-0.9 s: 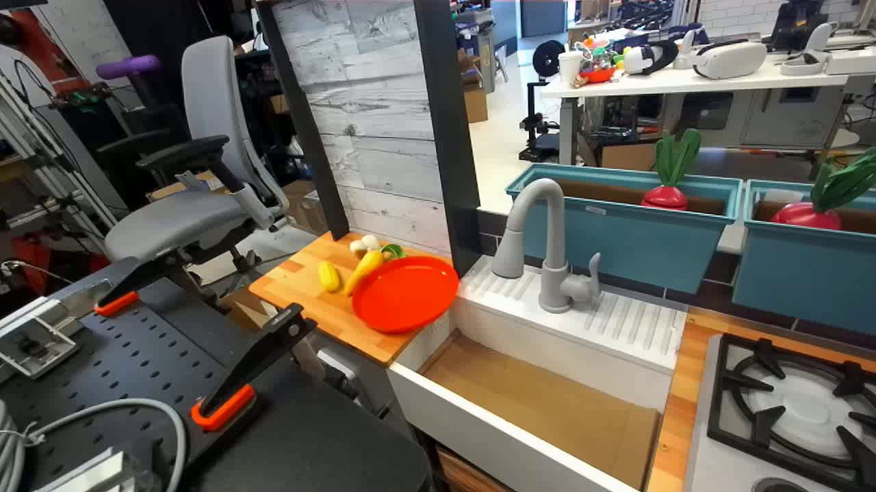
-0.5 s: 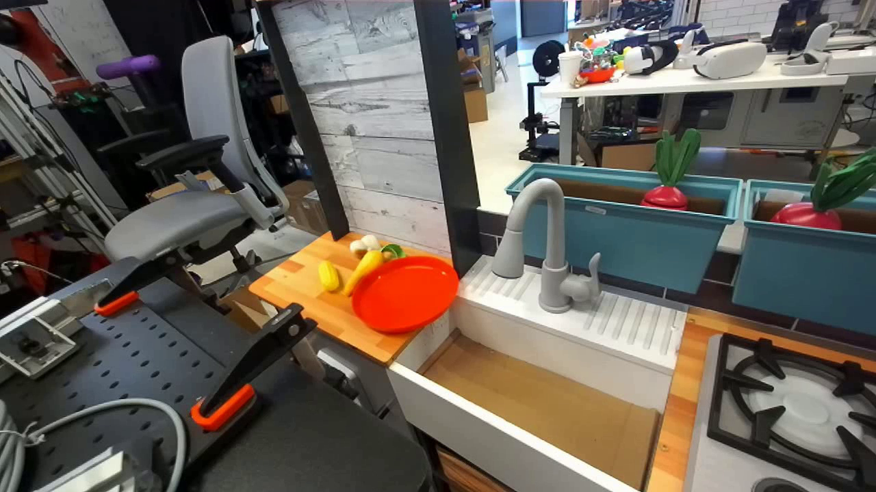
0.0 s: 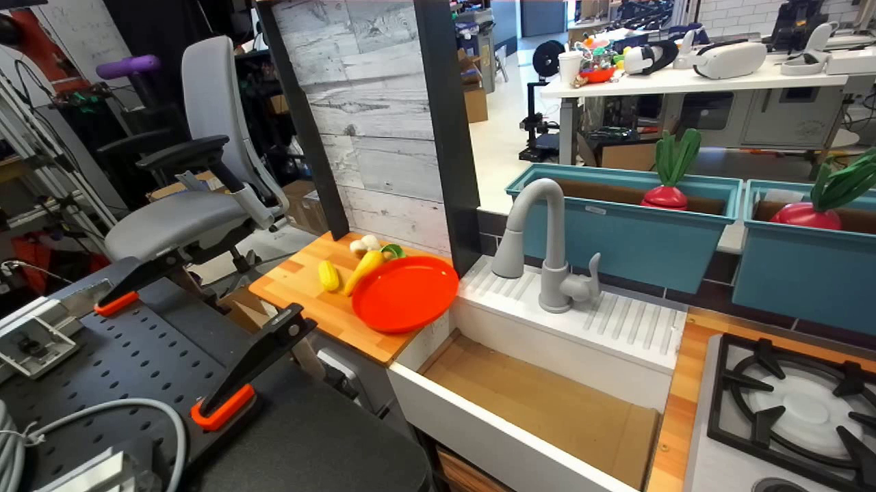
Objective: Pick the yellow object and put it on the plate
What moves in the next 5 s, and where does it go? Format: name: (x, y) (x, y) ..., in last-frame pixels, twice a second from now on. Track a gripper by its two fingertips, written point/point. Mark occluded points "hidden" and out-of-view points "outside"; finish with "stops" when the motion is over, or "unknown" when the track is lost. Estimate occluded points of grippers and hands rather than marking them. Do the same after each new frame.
gripper: outside outside outside outside outside outside outside/(151, 25) (267, 127)/(214, 134) (300, 193)/(251, 195) (318, 228)/(272, 232) (347, 249)/(305, 253)

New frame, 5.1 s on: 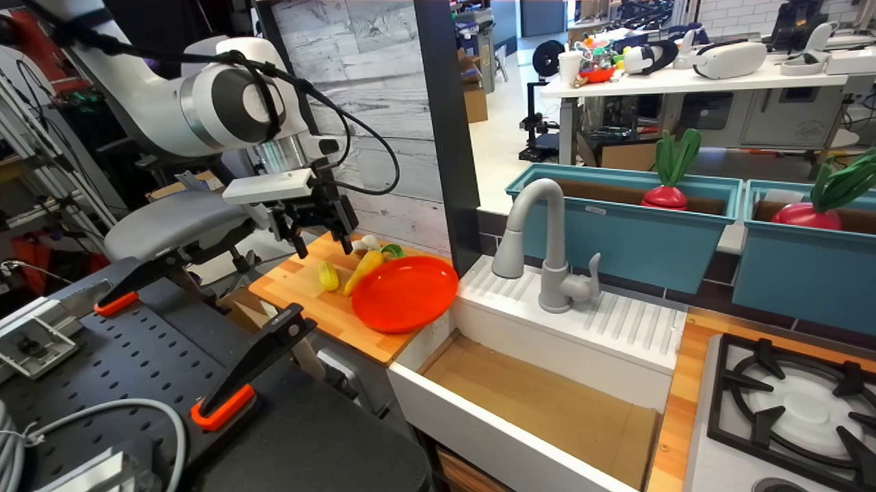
yellow toy corn: (328, 276) (328, 276) (331, 274) (332, 271) (328, 250) (354, 237) (389, 241) (400, 262) (400, 283) stops
gripper: (348, 252)/(307, 256) (348, 266)/(309, 271) (344, 271)/(328, 273) (342, 267)/(332, 268) (338, 246)/(328, 248) (363, 230)/(353, 231) (397, 236)/(386, 236) (409, 258)/(398, 257) (411, 279)/(397, 277) (418, 279)/(383, 273) (420, 256)/(380, 251)

